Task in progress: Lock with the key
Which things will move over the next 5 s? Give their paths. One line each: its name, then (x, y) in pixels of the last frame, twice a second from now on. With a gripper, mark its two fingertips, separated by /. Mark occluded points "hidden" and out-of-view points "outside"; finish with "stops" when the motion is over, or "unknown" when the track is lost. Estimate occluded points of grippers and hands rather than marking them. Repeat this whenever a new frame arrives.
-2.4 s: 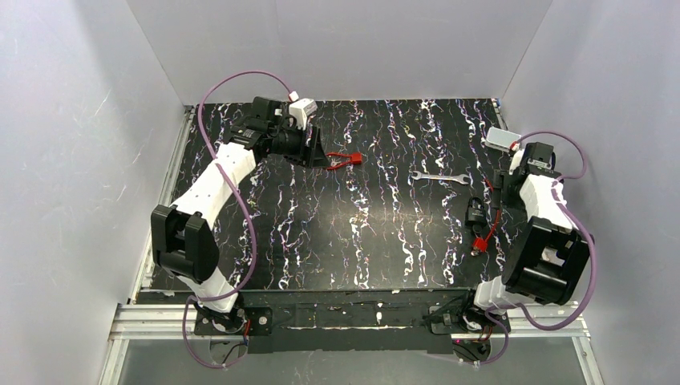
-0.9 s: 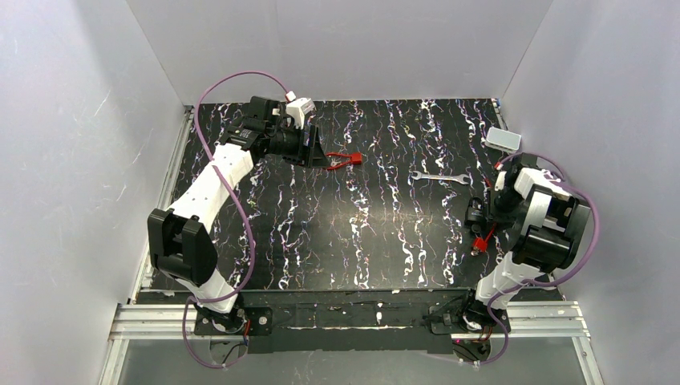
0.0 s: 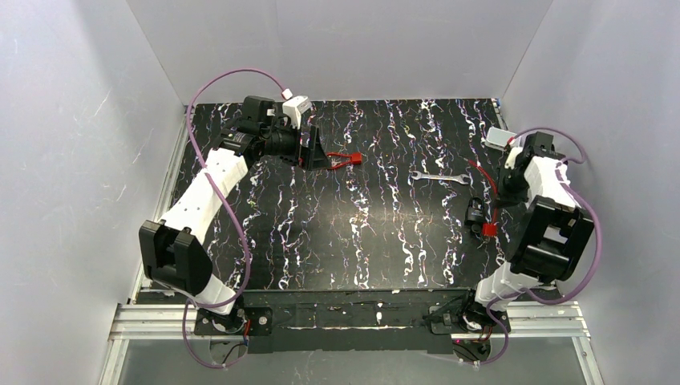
red cable lock: (487, 199) (423, 191) (366, 186) (355, 196) (345, 205) (338, 213) (331, 222) (327, 229) (326, 227) (326, 223) (325, 220)
left gripper: (326, 167)/(324, 157) (321, 177)/(318, 168) (315, 185)/(312, 177) (324, 192)/(324, 183) (337, 200)/(338, 191) (328, 207)/(329, 201) (315, 217)/(316, 211) (308, 224)/(309, 218) (308, 222)/(309, 216) (309, 216)/(310, 210) (307, 213)/(307, 207)
right gripper: (494, 202)/(500, 204) (438, 193)/(444, 196) (385, 186)/(392, 190) (374, 195)/(381, 198) (365, 203)/(372, 206) (362, 219)/(366, 206) (361, 240)/(361, 206) (356, 256)/(346, 224) (351, 256)/(344, 229) (346, 253)/(347, 230) (347, 250)/(348, 228)

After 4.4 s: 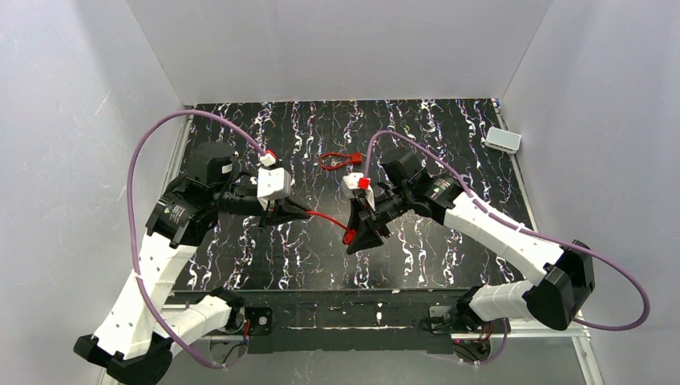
red cable lock: (326, 223) (325, 220) (324, 214) (323, 213) (323, 213) (323, 203) (324, 183) (325, 174) stops
left gripper: (309, 217)/(310, 211) (307, 213)/(308, 208) (304, 216)/(301, 198) (286, 213)/(286, 196) (280, 207)/(285, 197) (287, 199)/(292, 192) (305, 188)/(306, 183) (316, 183)/(316, 179) (320, 187)/(320, 183) (321, 187)/(321, 182) (316, 183)/(316, 179)
right gripper: (346, 253)/(347, 231) (346, 251)/(347, 229) (350, 244)/(352, 225) (352, 244)/(354, 224) (353, 246)/(355, 225) (348, 238)/(350, 218) (336, 221)/(341, 203) (328, 213)/(334, 196) (326, 214)/(332, 197) (327, 213)/(332, 195) (330, 207)/(334, 189)

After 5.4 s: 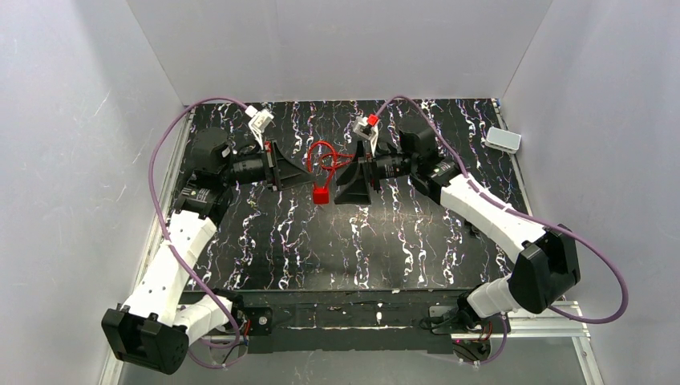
red cable lock: (322, 173) (324, 173) (327, 171) (331, 159) (335, 138) (339, 118) (340, 114) (341, 115) (342, 116) (343, 120) (345, 122)
small silver key: (320, 208) (321, 208) (320, 206) (321, 194) (323, 174) (325, 154) (325, 150) (325, 151) (325, 153) (327, 156) (328, 159)
left gripper: (311, 180)/(311, 175) (316, 179)/(316, 175) (317, 176)/(317, 171) (319, 171)/(319, 166) (323, 164)/(322, 159) (326, 158)/(325, 153) (326, 156)/(325, 151) (327, 156)/(326, 151) stops
right gripper: (334, 202)/(336, 183) (325, 205)/(328, 188) (322, 201)/(325, 189) (322, 187)/(325, 177) (324, 166)/(326, 157) (326, 144)/(328, 138) (326, 140)/(328, 134) (326, 142)/(328, 135) (326, 143)/(328, 137) (327, 147)/(330, 141) (329, 150)/(331, 144)

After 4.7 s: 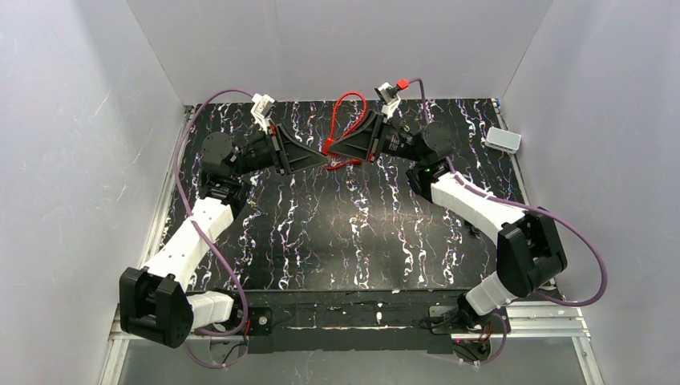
red cable lock: (344, 122) (345, 122) (341, 123) (346, 119) (344, 120) (341, 122) (341, 119) (337, 114) (335, 113) (344, 107) (349, 106)
small silver key: (328, 158) (328, 159) (326, 160) (326, 157) (326, 157) (326, 160) (325, 157) (323, 151) (323, 149) (326, 163) (326, 178)
left gripper: (328, 162)/(327, 156) (327, 162)/(326, 156) (323, 163)/(322, 157) (319, 162)/(318, 157) (323, 162)/(322, 157) (328, 162)/(327, 157) (327, 159)/(326, 155) (325, 153)/(324, 149) (326, 152)/(325, 147) (328, 166)/(327, 161) (325, 180)/(325, 176)
right gripper: (328, 150)/(330, 144) (329, 150)/(331, 144) (326, 151)/(329, 145) (330, 147)/(332, 141) (328, 148)/(331, 142) (325, 151)/(327, 144) (325, 147)/(327, 141) (322, 141)/(324, 135) (321, 139)/(323, 132) (329, 131)/(331, 125) (334, 130)/(336, 125)

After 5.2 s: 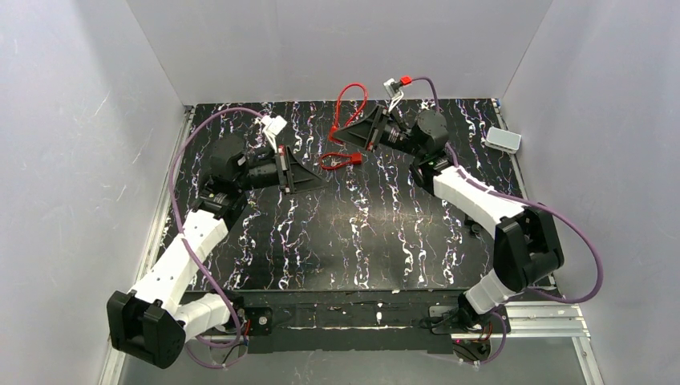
red cable lock: (347, 112) (350, 135) hidden hidden hidden hidden (340, 192) stops
small silver key: (323, 182) (293, 170) (276, 162) (267, 165) (275, 167) (295, 167) (317, 172) hidden hidden (336, 190) (334, 193)
left gripper: (322, 183)/(322, 180) (292, 171)/(291, 168) (276, 165)/(275, 162) (268, 169)/(267, 165) (276, 170)/(275, 167) (294, 169)/(294, 165) (320, 179)/(321, 175) (328, 192)/(332, 190) stops
right gripper: (334, 137)/(336, 132) (353, 161)/(357, 156) (352, 191)/(358, 185) (352, 196)/(356, 186) (363, 197)/(363, 181) (394, 188)/(386, 170) (432, 195)/(418, 177) (442, 209)/(427, 199) (445, 208)/(432, 200) (452, 212)/(439, 208) (458, 212)/(444, 209)

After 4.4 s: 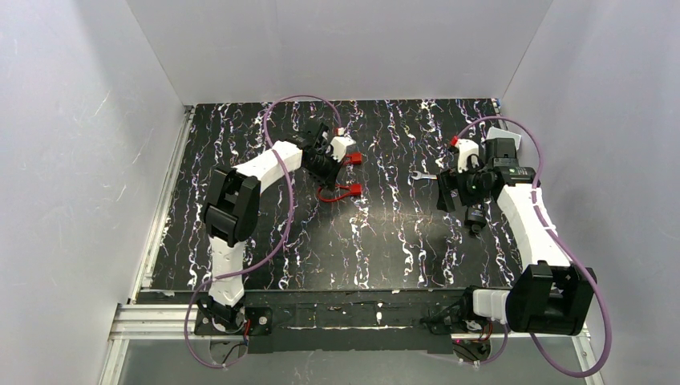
black padlock: (476, 215) (476, 215) (476, 215) (476, 215) (476, 215) (476, 215) (457, 183) (405, 175) (377, 178) (366, 183) (361, 187)
left gripper: (330, 190)/(335, 188) (331, 194)/(336, 192) (331, 193)/(341, 189) (331, 189)/(347, 181) (326, 194)/(344, 186) (326, 195)/(344, 187) (338, 195)/(341, 185) (337, 180)/(338, 172) (345, 178)/(345, 171) (355, 183)/(354, 175) (354, 188)/(354, 181)
right gripper: (452, 212)/(438, 207) (457, 212)/(444, 209) (468, 216)/(452, 214) (482, 222)/(464, 222) (482, 222)/(466, 222) (481, 221)/(470, 221) (465, 197)/(453, 191) (416, 194)/(408, 187) (388, 198)/(385, 189) (376, 202)/(377, 191) (371, 204)/(373, 187)

